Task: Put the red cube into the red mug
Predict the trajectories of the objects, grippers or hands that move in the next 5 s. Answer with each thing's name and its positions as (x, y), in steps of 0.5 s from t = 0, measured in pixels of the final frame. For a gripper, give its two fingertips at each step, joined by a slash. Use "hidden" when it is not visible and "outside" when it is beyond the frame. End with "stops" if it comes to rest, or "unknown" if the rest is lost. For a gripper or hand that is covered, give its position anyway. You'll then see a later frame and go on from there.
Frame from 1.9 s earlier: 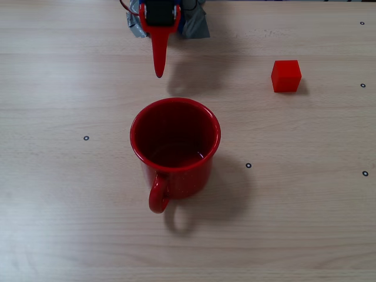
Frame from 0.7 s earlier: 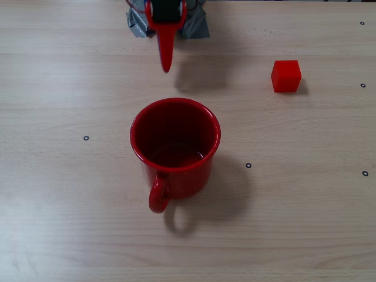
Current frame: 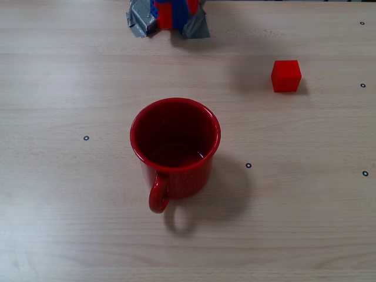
red and blue gripper: (193, 14)/(192, 15) outside outside outside (299, 66)/(292, 56) (306, 82)/(289, 52) (320, 86)/(295, 51) (305, 92)/(285, 55) (307, 99)/(286, 61) (302, 102)/(284, 66) (291, 90)/(283, 68)

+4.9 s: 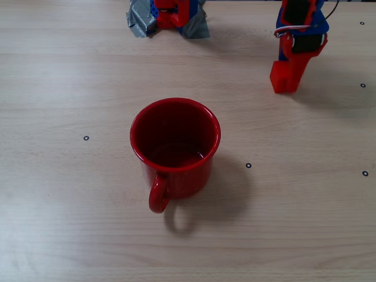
red cube: (284, 77) (284, 49) (284, 22) (276, 8) (240, 47) (205, 87) (178, 120) (174, 138) (170, 155) (175, 154) (175, 153)
red and blue gripper: (291, 90)/(283, 68) outside outside outside outside outside (181, 131)/(180, 114) (182, 136)/(181, 128) (182, 141)/(182, 142) (191, 140)/(189, 141) (184, 74)/(183, 75)

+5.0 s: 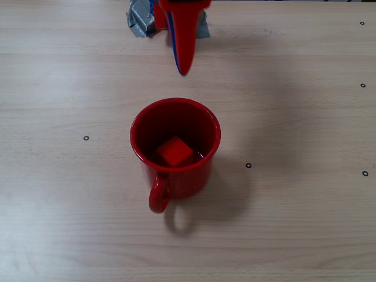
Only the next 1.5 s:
red and blue gripper: (184, 74)/(183, 75) (162, 65)/(162, 65) (162, 69)/(162, 70) (163, 75)/(163, 76)

